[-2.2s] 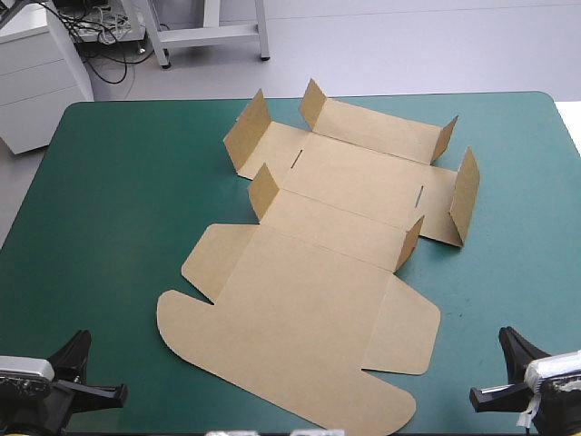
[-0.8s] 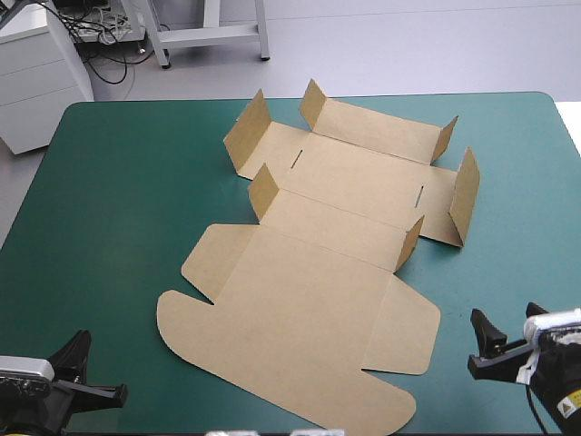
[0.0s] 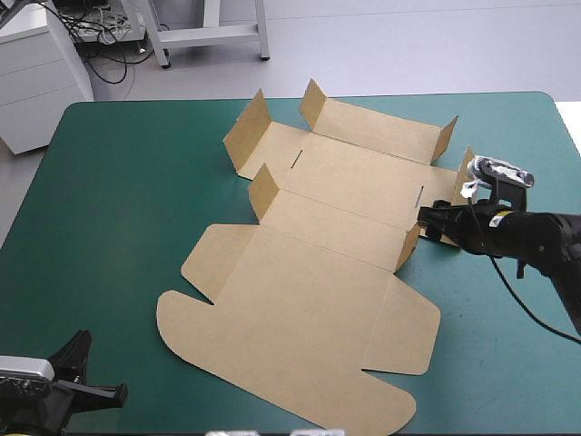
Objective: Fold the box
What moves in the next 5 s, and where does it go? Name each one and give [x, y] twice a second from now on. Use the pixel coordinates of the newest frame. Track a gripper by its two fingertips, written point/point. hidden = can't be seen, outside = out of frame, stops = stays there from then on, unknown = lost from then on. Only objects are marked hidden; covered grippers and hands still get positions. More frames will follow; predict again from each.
brown cardboard box: [320, 260] [320, 260] [323, 260] [330, 261] [318, 274] [305, 282] [308, 284] stops
left gripper: [81, 332]/[88, 332] [81, 332]/[88, 332] [81, 332]/[88, 332] [81, 332]/[88, 332] [81, 332]/[88, 332] [81, 332]/[88, 332] [81, 332]/[88, 332] [80, 332]/[89, 332] [77, 332]/[90, 332] [68, 331]/[99, 333] [44, 315]/[100, 318]
right gripper: [423, 231]/[439, 205] [410, 231]/[424, 229] [400, 223]/[411, 231] [393, 200]/[401, 201] [353, 193]/[357, 190] [314, 188]/[316, 183] [315, 195]/[317, 189] [307, 196]/[315, 185] [304, 184]/[320, 171] [318, 182]/[343, 171] [370, 227]/[401, 211]

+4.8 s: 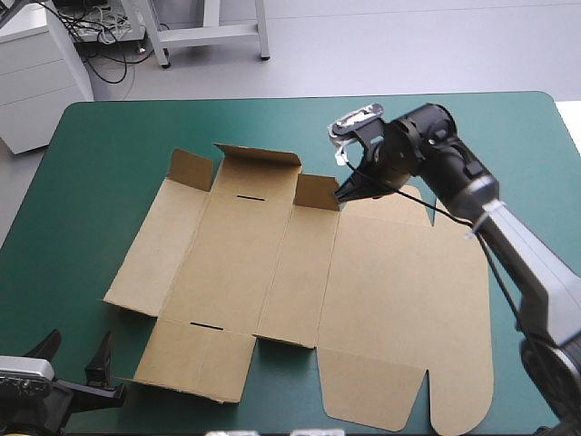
brown cardboard box: [309, 286] [309, 286] [309, 286] [309, 286] [309, 286] [316, 287] [324, 287] [326, 287] [328, 287] [328, 287] [300, 281]
left gripper: [57, 331]/[110, 333] [28, 296]/[88, 299] [57, 283]/[107, 282] [87, 271]/[127, 266] [117, 260]/[147, 250] [141, 260]/[172, 253] [150, 261]/[183, 253] [157, 275]/[191, 268] [163, 284]/[187, 279] [167, 286]/[175, 285] [156, 237]/[162, 238]
right gripper: [338, 199]/[367, 186] [411, 263]/[443, 242] [426, 303]/[457, 281] [439, 342]/[469, 320] [450, 374]/[479, 352] [450, 374]/[479, 352] [450, 371]/[477, 349] [449, 369]/[476, 347] [448, 367]/[475, 344] stops

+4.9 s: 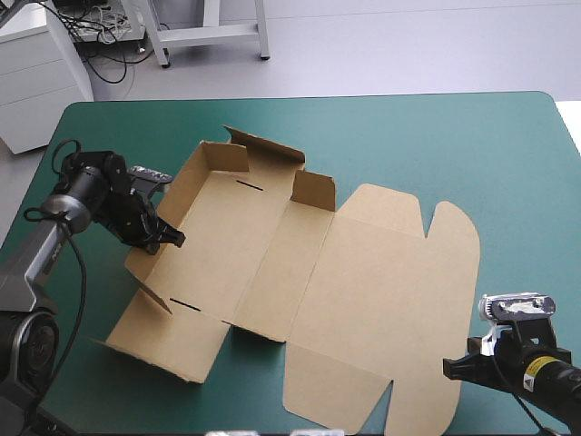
brown cardboard box: [304, 283] [284, 272] [302, 283] [321, 295] [329, 299] stops
left gripper: [148, 251]/[154, 252] [184, 190]/[189, 192] [217, 194]/[221, 192] [250, 199]/[252, 193] [265, 200]/[267, 193] stops
right gripper: [448, 365]/[474, 341] [447, 370]/[472, 347] [446, 369]/[472, 348] [446, 369]/[471, 348] [444, 334]/[468, 314] [440, 274]/[463, 254] [436, 213]/[458, 194] [436, 181]/[456, 164] [439, 170]/[456, 155] [440, 165]/[455, 152] [435, 188]/[447, 178]

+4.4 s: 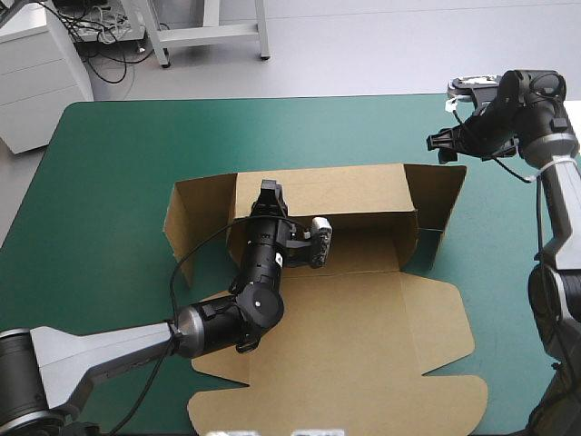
brown cardboard box: [329, 297] [328, 297] [327, 298] [326, 298] [327, 298] [327, 297] [328, 296] [326, 296] [325, 295] [329, 290] [334, 284]
left gripper: [268, 199]/[270, 192] [268, 198]/[270, 190] [268, 196]/[270, 189] [268, 195]/[270, 188] [268, 195]/[270, 188] [268, 195]/[270, 188] [266, 195]/[268, 187] [265, 194]/[266, 187] [266, 199]/[268, 187] [269, 215]/[274, 184] [258, 216]/[268, 180]
right gripper: [441, 161]/[457, 148] [436, 184]/[448, 173] [431, 208]/[440, 198] [426, 231]/[431, 224] [408, 251]/[414, 244] [399, 244]/[412, 238] [388, 233]/[408, 230] [391, 223]/[407, 223] [394, 217]/[405, 218] [396, 210]/[403, 210] [398, 202]/[405, 202]

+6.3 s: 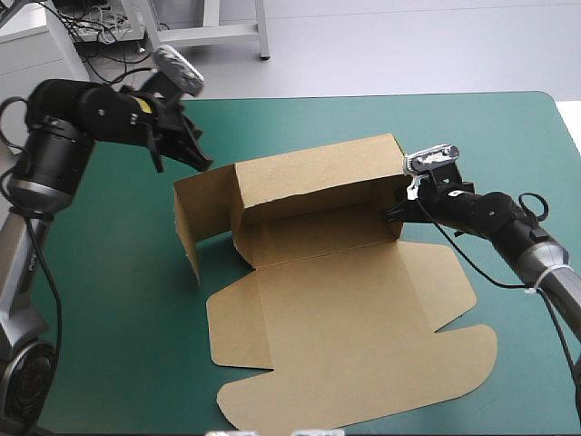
brown cardboard box: [333, 280] [333, 282] [333, 281] [339, 268] [331, 305] [335, 310] [337, 302] [330, 297] stops
left gripper: [180, 154]/[205, 168] [110, 168]/[116, 164] [113, 197]/[119, 193] [114, 197]/[119, 193] [114, 197]/[120, 193] [115, 197]/[121, 192] [116, 196]/[122, 192] [118, 196]/[123, 191] [119, 195]/[124, 191] [121, 194]/[127, 189] [123, 193]/[129, 188]
right gripper: [396, 195]/[403, 195] [395, 198]/[402, 198] [395, 195]/[402, 195] [422, 174]/[430, 174] [414, 217]/[422, 217] [407, 216]/[415, 216] [399, 202]/[410, 202] [395, 198]/[420, 197] [393, 187]/[439, 189] [391, 208]/[437, 211] [395, 219]/[424, 222]

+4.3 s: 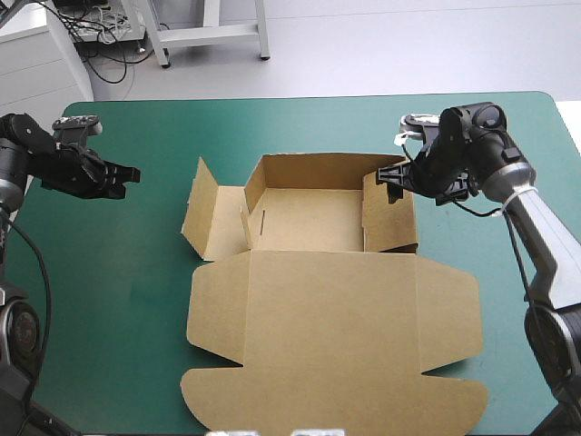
brown cardboard box: [330, 298] [330, 298] [331, 297] [350, 301] [327, 251] [307, 221] [308, 221] [319, 223] [330, 223] [365, 213] [375, 213]
left gripper: [119, 195]/[124, 191] [123, 193]/[129, 188] [123, 193]/[129, 188] [123, 193]/[129, 188] [113, 197]/[127, 184] [105, 199]/[126, 181] [111, 199]/[134, 182] [129, 199]/[152, 184] [184, 180]/[206, 167] [246, 175]/[264, 160] [255, 162]/[267, 147]
right gripper: [391, 201]/[438, 203] [392, 216]/[434, 220] [400, 223]/[414, 223] [409, 216]/[418, 215] [409, 167]/[417, 166] [406, 137]/[414, 136] [406, 134]/[414, 133] [411, 134]/[419, 133] [413, 135]/[421, 134] [437, 135]/[445, 134] [442, 135]/[451, 133]

